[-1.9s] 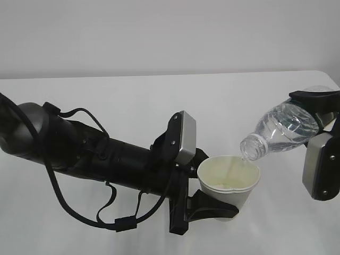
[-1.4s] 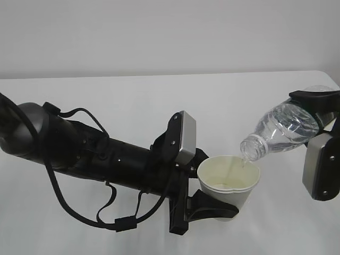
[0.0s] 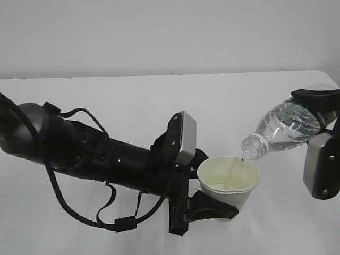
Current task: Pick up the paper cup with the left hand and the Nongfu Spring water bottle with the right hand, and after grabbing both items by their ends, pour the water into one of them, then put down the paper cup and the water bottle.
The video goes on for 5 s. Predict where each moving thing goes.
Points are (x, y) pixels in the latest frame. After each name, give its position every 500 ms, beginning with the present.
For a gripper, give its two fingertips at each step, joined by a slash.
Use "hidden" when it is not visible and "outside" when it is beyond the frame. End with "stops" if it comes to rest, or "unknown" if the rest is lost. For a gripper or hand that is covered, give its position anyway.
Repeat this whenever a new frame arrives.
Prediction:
white paper cup: (228, 187) (228, 187) (228, 187) (228, 188) (228, 188) (228, 188) (228, 188) (228, 188) (228, 188) (228, 186) (227, 176)
clear water bottle with green label: (292, 122) (292, 122) (292, 122) (292, 121) (292, 121) (292, 121) (292, 121) (292, 121) (293, 121) (294, 118) (297, 112)
robot's left gripper: (235, 186)/(239, 213) (235, 186)/(239, 213) (235, 186)/(239, 213) (235, 186)/(238, 214) (235, 187)/(238, 214) (235, 187)/(238, 214) (235, 187)/(238, 214) (235, 187)/(238, 215) (235, 187)/(238, 215) (234, 186)/(238, 213) (234, 177)/(240, 203)
robot's right gripper: (293, 118)/(296, 94) (294, 118)/(296, 94) (294, 119)/(296, 94) (294, 118)/(296, 94) (294, 118)/(296, 93) (294, 118)/(296, 93) (294, 118)/(296, 93) (294, 118)/(296, 93) (293, 118)/(296, 93) (289, 125)/(296, 99) (283, 117)/(298, 92)

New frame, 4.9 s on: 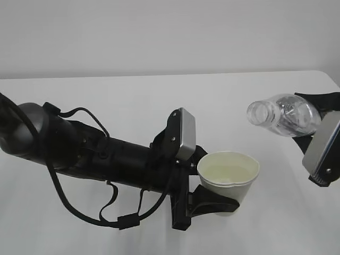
white paper cup: (228, 182) (226, 157) (225, 154) (226, 153) (226, 153) stops
clear water bottle with green label: (295, 116) (302, 99) (309, 80) (321, 72) (326, 66) (315, 65) (301, 81) (290, 92) (281, 98) (273, 106) (269, 108)
robot's left gripper: (234, 181)/(239, 207) (232, 156)/(242, 177) (232, 154)/(242, 174) (234, 153)/(244, 173) (234, 153)/(244, 173) (234, 151)/(244, 171) stops
robot's right gripper: (284, 121)/(297, 96) (280, 110)/(300, 87) (281, 96)/(304, 78) (305, 71)/(331, 63) (307, 77)/(331, 74) (289, 80)/(311, 78) (277, 97)/(297, 97) (269, 104)/(288, 103) (261, 109)/(279, 108) (258, 117)/(275, 116) (250, 119)/(268, 116)

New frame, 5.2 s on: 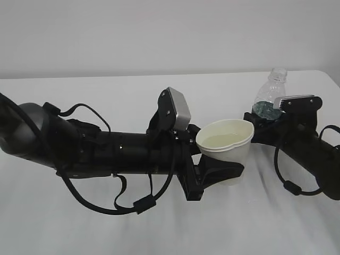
white paper cup: (226, 150) (225, 149) (224, 146) (223, 140) (214, 132) (182, 120) (149, 109) (121, 104) (92, 117) (63, 119) (40, 107)
robot's left gripper: (233, 151)/(244, 170) (233, 151)/(244, 170) (232, 145)/(243, 163) (230, 141)/(243, 158) (225, 131)/(239, 146) (190, 119)/(202, 130) (151, 104)/(163, 112) (125, 105)/(137, 112) (95, 118)/(107, 123) (63, 123)/(78, 128) (41, 105)/(59, 109)
robot's right gripper: (248, 118)/(270, 116) (251, 125)/(275, 122) (263, 126)/(289, 122) (280, 123)/(309, 119) (298, 119)/(329, 116) (298, 119)/(330, 116) (297, 120)/(329, 116) (297, 120)/(328, 116) (297, 120)/(328, 116) (297, 120)/(328, 116) (293, 122)/(325, 118)

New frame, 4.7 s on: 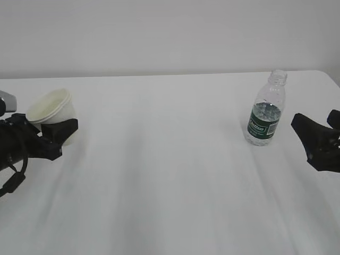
white paper cup: (54, 116) (33, 102) (18, 98) (23, 121) (36, 124) (48, 119) (53, 117) (57, 119) stops
robot's left gripper: (53, 113)/(70, 119) (30, 103)/(49, 105) (13, 101)/(34, 101) (22, 125)/(42, 125) (34, 126)/(53, 126) (45, 121)/(62, 122) (49, 119)/(66, 120) (49, 121)/(72, 122) (45, 119)/(70, 121) (37, 132)/(63, 134) (21, 150)/(48, 152)
robot's right gripper: (295, 121)/(327, 117) (293, 122)/(324, 118) (293, 122)/(324, 118) (293, 125)/(324, 120) (292, 125)/(324, 120) (284, 140)/(314, 136) (283, 140)/(313, 136) (281, 141)/(311, 136) (281, 141)/(310, 136) (279, 142)/(308, 136) (268, 148)/(295, 141)

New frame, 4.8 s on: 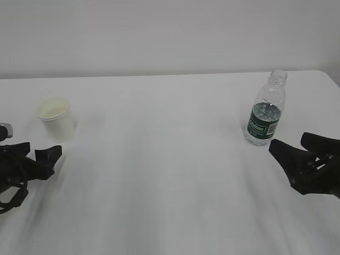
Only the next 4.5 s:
robot's left gripper: (28, 147)/(54, 149) (17, 133)/(44, 135) outside/(25, 90) outside/(1, 54) outside outside outside stops
robot's right gripper: (272, 146)/(299, 139) (273, 134)/(301, 126) (295, 95)/(325, 89) (303, 65)/(334, 59) (321, 54)/outside outside outside outside stops

